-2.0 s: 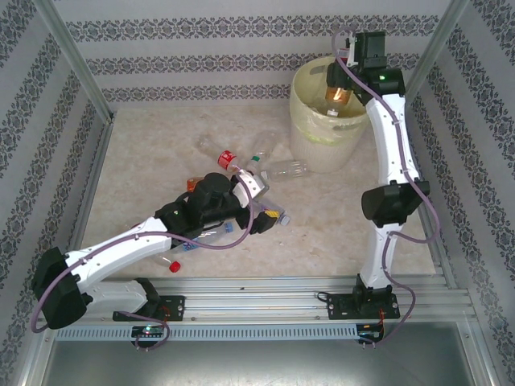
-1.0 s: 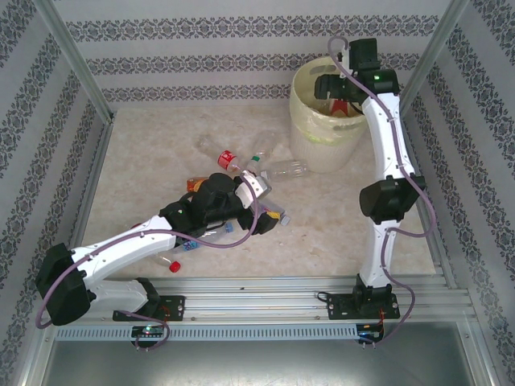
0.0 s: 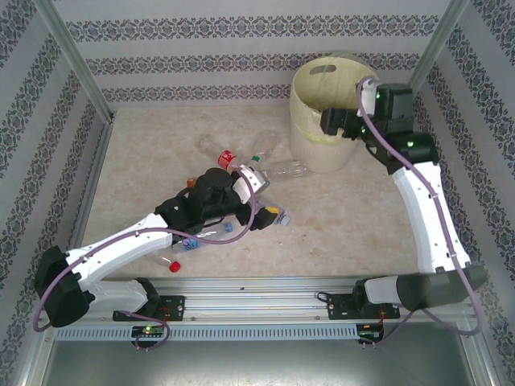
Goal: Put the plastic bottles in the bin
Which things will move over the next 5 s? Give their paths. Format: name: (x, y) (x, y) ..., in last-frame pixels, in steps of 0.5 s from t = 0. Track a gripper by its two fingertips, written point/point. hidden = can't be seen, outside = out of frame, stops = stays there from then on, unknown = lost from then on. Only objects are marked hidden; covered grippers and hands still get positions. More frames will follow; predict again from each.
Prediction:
clear bottle with white cap: (286, 170) (286, 170) (286, 170) (286, 170) (286, 170) (286, 170) (287, 171) (297, 167) (314, 152) (329, 132) (336, 84)
robot's left gripper: (258, 183)/(276, 209) (248, 174)/(268, 201) (250, 175)/(269, 203) (251, 176)/(269, 204) (251, 176)/(269, 204) (252, 177)/(270, 204) (252, 177)/(270, 204) (252, 177)/(270, 205) (254, 177)/(272, 204) (246, 174)/(267, 199) (240, 166)/(263, 189)
robot's right gripper: (327, 116)/(358, 118) (302, 157)/(330, 162) (288, 163)/(310, 179) (280, 166)/(294, 185) (281, 164)/(291, 184) (288, 159)/(295, 180) (290, 161)/(295, 176) (301, 156)/(307, 169) (315, 148)/(327, 159) (320, 136)/(340, 139) (334, 82)/(357, 83)

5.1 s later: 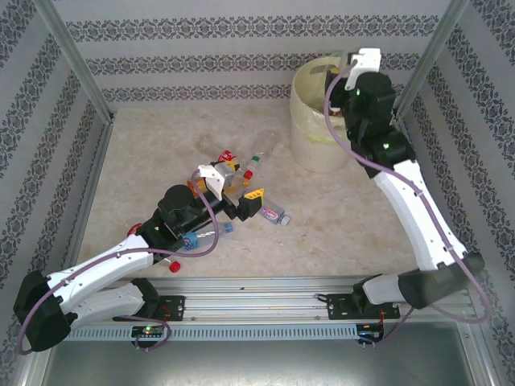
clear bottle with white cap: (336, 72) (335, 74) (327, 87) (319, 100) (316, 106) stops
robot's left gripper: (239, 166)/(263, 189) (239, 165)/(262, 188) (240, 168)/(264, 191) (244, 168)/(268, 191) (243, 165)/(267, 185) (249, 159)/(274, 177) (252, 152)/(275, 165) (246, 158)/(264, 169) (247, 162)/(261, 170) (249, 166)/(257, 171) (250, 160)/(259, 163)
robot's right gripper: (338, 71)/(361, 72) (329, 64)/(351, 64) (314, 88)/(335, 90) (310, 91)/(335, 94) (323, 111)/(349, 114) (315, 169)/(340, 170) (310, 198)/(332, 199) (311, 199)/(334, 199) (311, 200)/(334, 201) (312, 201)/(334, 201) (311, 198)/(330, 204)

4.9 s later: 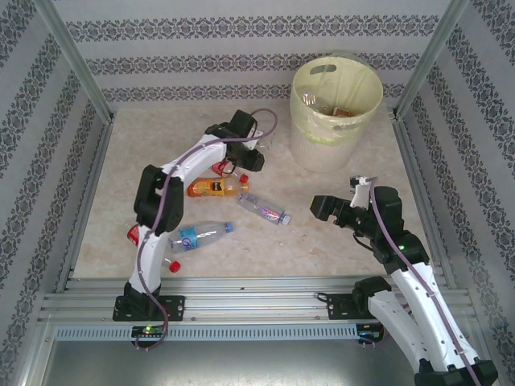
clear bottle with green neck band: (259, 148) (262, 147) (277, 159) (286, 167) (287, 168) (299, 157) (324, 123) (343, 90) (345, 86) (342, 94) (339, 103)
robot's left gripper: (249, 163)/(258, 166) (254, 169)/(262, 171) (267, 185)/(274, 189) (273, 193)/(279, 200) (270, 191)/(281, 202) (259, 181)/(276, 202) (244, 166)/(265, 188) (240, 162)/(263, 183) (239, 161)/(262, 182) (240, 163)/(263, 185) (240, 165)/(263, 187)
robot's right gripper: (312, 200)/(333, 205) (302, 184)/(317, 193) (291, 162)/(307, 172) (287, 156)/(303, 166) (289, 157)/(300, 163) (297, 148)/(309, 152) (325, 112)/(344, 112) (340, 70)/(363, 69) (342, 70)/(362, 70) (337, 85)/(363, 86) (335, 89)/(361, 92)

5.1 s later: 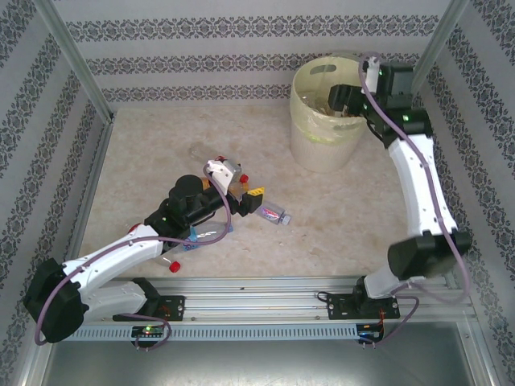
slim bottle with purple label: (263, 209) (263, 209) (263, 209) (263, 209) (263, 209) (263, 208) (269, 200) (278, 187) (293, 149) (324, 97) (345, 73)
robot's left gripper: (240, 166)/(263, 188) (238, 169)/(259, 194) (230, 187)/(246, 217) (228, 193)/(245, 221) (227, 193)/(245, 220) (226, 192)/(244, 218) (224, 190)/(243, 216) (228, 183)/(250, 206) (248, 165)/(270, 185) (254, 157)/(274, 177) (253, 157)/(273, 179)
robot's right gripper: (335, 93)/(362, 97) (307, 154)/(332, 152) (274, 198)/(295, 189) (258, 211)/(278, 198) (254, 215)/(273, 200) (255, 218)/(272, 205) (258, 214)/(270, 205) (270, 195)/(284, 189) (281, 157)/(296, 153) (316, 96)/(333, 95) (336, 63)/(354, 64)

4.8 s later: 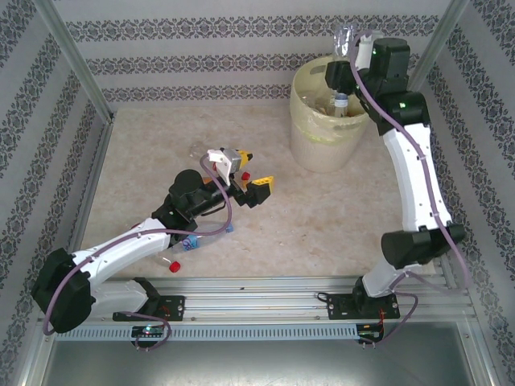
slim bottle with purple label: (343, 68) (347, 80) (351, 92) (355, 101) stops
robot's left gripper: (252, 156)/(272, 177) (254, 159)/(273, 182) (254, 161)/(273, 184) (254, 162)/(273, 185) (238, 156)/(261, 181) (200, 172)/(227, 196) (191, 203)/(218, 219) (166, 224)/(196, 230) (159, 235)/(188, 243) (156, 240)/(185, 247) (156, 240)/(185, 246)
robot's right gripper: (333, 68)/(351, 69) (342, 73)/(361, 74) (344, 85)/(365, 88) (343, 89)/(367, 91) (318, 105)/(344, 103) (261, 145)/(282, 133) (222, 194)/(237, 179) (205, 234)/(217, 214) (199, 245)/(210, 221) (194, 248)/(204, 223) (194, 236)/(206, 216)

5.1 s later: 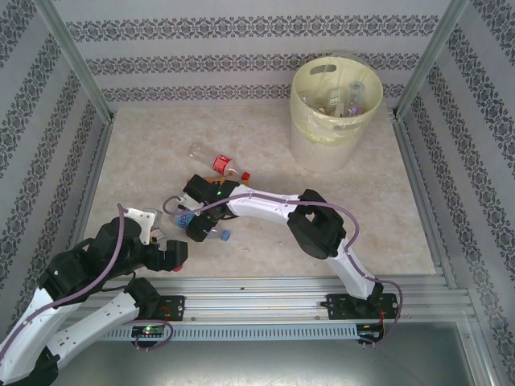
water bottle with blue label: (196, 224) (208, 210) (219, 196) (236, 175) (277, 131) (318, 86) (335, 69) (332, 86) (328, 98) stops
robot's left gripper: (158, 240)/(187, 246) (163, 238)/(191, 245) (175, 232)/(201, 242) (207, 199)/(230, 216) (241, 165)/(263, 186) (249, 153)/(269, 177) (246, 151)/(265, 176) (242, 154)/(263, 180) (237, 156)/(259, 181) (224, 152)/(248, 178) (197, 173)/(224, 195)
robot's right gripper: (195, 234)/(207, 215) (197, 232)/(209, 217) (208, 219)/(220, 210) (227, 191)/(241, 183) (270, 149)/(287, 142) (312, 93)/(333, 92) (325, 66)/(346, 67) (324, 83)/(347, 84) (328, 81)/(356, 83) (303, 104)/(331, 100) (254, 148)/(275, 136)

